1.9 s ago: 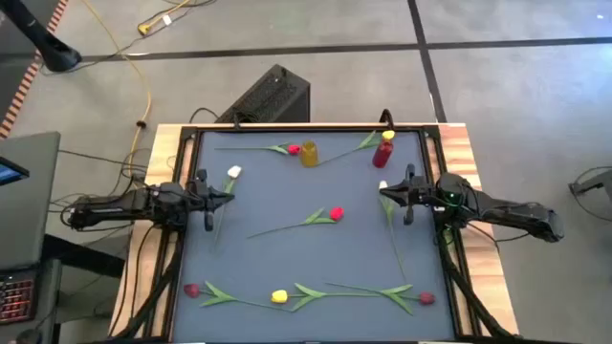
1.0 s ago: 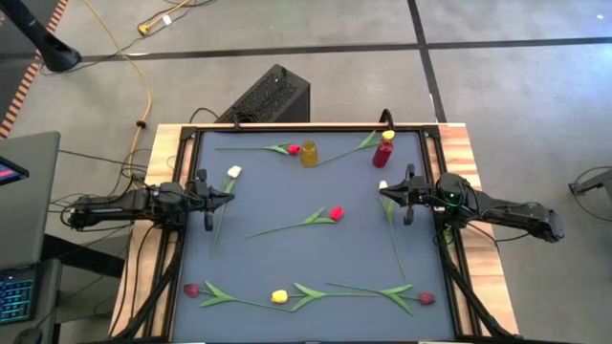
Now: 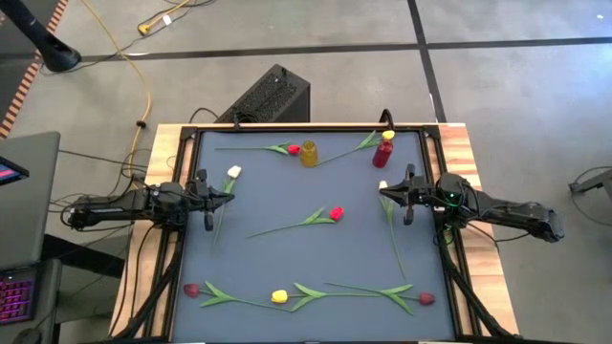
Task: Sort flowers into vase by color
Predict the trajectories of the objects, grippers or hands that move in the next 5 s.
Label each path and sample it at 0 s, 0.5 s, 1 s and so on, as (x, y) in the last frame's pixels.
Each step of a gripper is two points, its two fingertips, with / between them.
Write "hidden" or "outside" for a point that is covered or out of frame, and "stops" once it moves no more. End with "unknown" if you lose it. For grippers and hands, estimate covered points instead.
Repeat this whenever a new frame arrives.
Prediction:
white tulip: (389, 216) (389, 216) (389, 216) (389, 216) (389, 216) (389, 216) (389, 216) (389, 216) (389, 216) (381, 210) (371, 203)
robot's left gripper: (235, 198)/(235, 198) (235, 198)/(235, 198) (235, 197)/(235, 197) (233, 182)/(233, 182) (231, 178)/(231, 178) (233, 184)/(233, 184) (241, 182)/(245, 190) (248, 180)/(252, 191) stops
robot's right gripper: (380, 192)/(380, 191) (380, 192)/(380, 191) (381, 187)/(381, 185) (383, 181)/(383, 180) (368, 186)/(368, 185) (366, 205)/(367, 204) (380, 218)/(388, 216) (385, 226)/(395, 223) (388, 230)/(397, 225) (388, 230)/(395, 227) (382, 227)/(383, 226)

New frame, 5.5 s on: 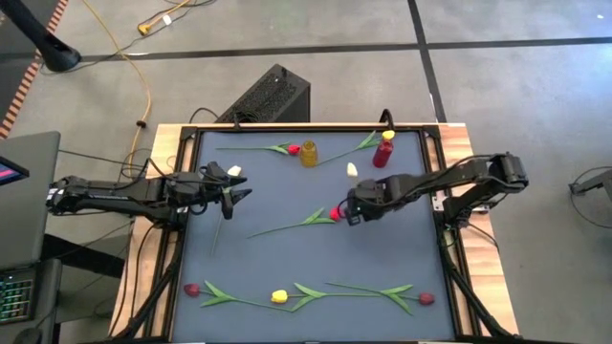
white tulip: (361, 196) (327, 146) (324, 102) (316, 94) (316, 92) (316, 92) (317, 105) (319, 120) (322, 131) (330, 127) (330, 127)
robot's left gripper: (248, 181)/(252, 190) (243, 182)/(249, 190) (240, 182)/(246, 188) (239, 182)/(246, 188) (239, 181)/(246, 186) (238, 180)/(246, 186) (238, 182)/(245, 187) (238, 182)/(245, 187) (238, 190)/(244, 195) (237, 206)/(244, 212) (215, 203)/(226, 208)
robot's right gripper: (363, 213)/(363, 212) (326, 162)/(327, 162) (318, 108)/(318, 108) (310, 111)/(311, 110) (311, 109)/(312, 108) (312, 108)/(313, 108) (307, 120)/(308, 119) (309, 134)/(311, 131) (321, 160)/(328, 150) (330, 180)/(336, 169) (331, 203)/(336, 191)

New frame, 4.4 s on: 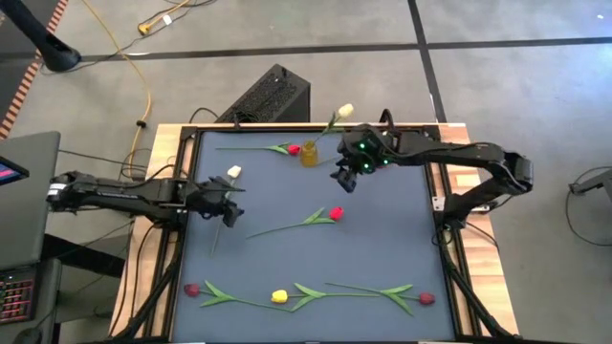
white tulip: (225, 200) (225, 200) (225, 200) (233, 199) (250, 184) (271, 149) (293, 113) stops
robot's left gripper: (237, 207)/(244, 213) (218, 202)/(228, 207) (217, 209)/(228, 213) (222, 213)/(229, 216) (251, 195)/(251, 195) (274, 143)/(274, 143) (290, 133)/(290, 133) (294, 127)/(294, 127) (294, 125)/(294, 125) (293, 122)/(293, 122) (297, 121)/(297, 121)
robot's right gripper: (330, 177)/(336, 166) (331, 199)/(336, 187) (331, 207)/(335, 195) (331, 204)/(335, 192) (331, 204)/(336, 192) (337, 218)/(344, 207) (343, 229)/(351, 219) (347, 225)/(356, 214) (348, 217)/(357, 205) stops

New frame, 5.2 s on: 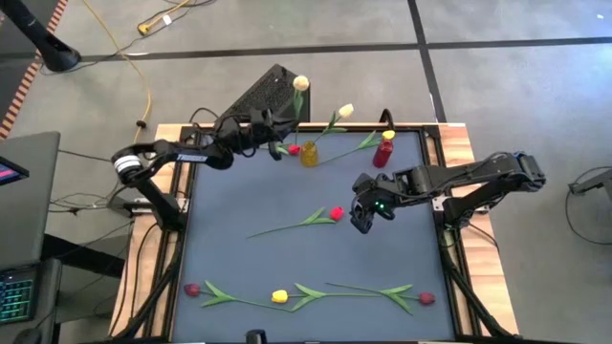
white tulip: (297, 109) (298, 109) (303, 106) (312, 103) (316, 105) (321, 105) (322, 109) (323, 113) (324, 120) stops
robot's left gripper: (300, 122)/(300, 122) (301, 121)/(301, 121) (304, 116)/(304, 116) (312, 114)/(312, 114) (313, 116)/(313, 116) (320, 115)/(320, 115) (320, 122)/(320, 122) (319, 126)/(319, 126) (318, 129)/(319, 131) (312, 127)/(315, 135) (298, 151)/(299, 162)
robot's right gripper: (351, 214)/(359, 202) (351, 214)/(359, 201) (349, 209)/(356, 196) (348, 209)/(355, 197) (349, 209)/(355, 196) (348, 208)/(354, 194) (349, 209)/(355, 195) (349, 208)/(355, 195) (349, 207)/(355, 194) (350, 206)/(356, 193) (349, 202)/(356, 189)

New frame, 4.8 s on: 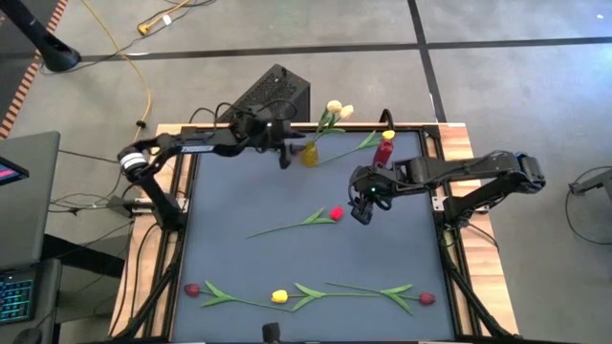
yellow tulip: (313, 295) (313, 295) (313, 295) (313, 295) (313, 295) (313, 295) (313, 295) (312, 295) (311, 294) (310, 268) (310, 226)
robot's left gripper: (305, 139)/(307, 148) (289, 181)/(288, 191) (282, 215)/(279, 225) (269, 252)/(266, 264) (251, 274)/(246, 287) (257, 265)/(255, 279) (263, 262)/(261, 275) (268, 258)/(266, 272) (268, 259)/(266, 273) (265, 237)/(264, 252) (257, 207)/(260, 222)
robot's right gripper: (349, 204)/(356, 191) (346, 201)/(353, 188) (344, 208)/(350, 195) (343, 233)/(345, 217) (336, 289)/(337, 272) (328, 307)/(325, 289) (332, 308)/(329, 290) (333, 302)/(333, 290) (336, 301)/(336, 300) (334, 275)/(334, 275) (337, 242)/(337, 242)

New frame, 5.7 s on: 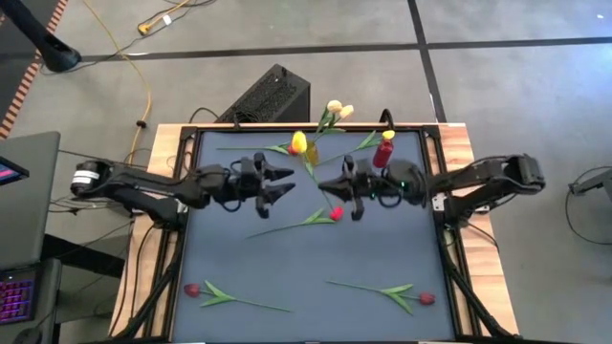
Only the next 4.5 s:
yellow tulip: (309, 166) (309, 159) (309, 152) (309, 145) (304, 140) (299, 136) (295, 124) (291, 100) (296, 103) (300, 110)
robot's left gripper: (295, 172)/(296, 184) (311, 165)/(311, 175) (321, 173)/(319, 183) (320, 174)/(319, 181) (320, 177)/(320, 178) (318, 175)/(318, 175) (296, 139)/(296, 139) (301, 123)/(301, 123) (303, 127)/(303, 127) (304, 132)/(304, 132)
robot's right gripper: (319, 185)/(319, 185) (322, 163)/(322, 163) (314, 166)/(314, 166) (313, 166)/(313, 166) (313, 169)/(313, 166) (312, 178)/(312, 168) (312, 186)/(311, 173) (312, 203)/(310, 190) stops

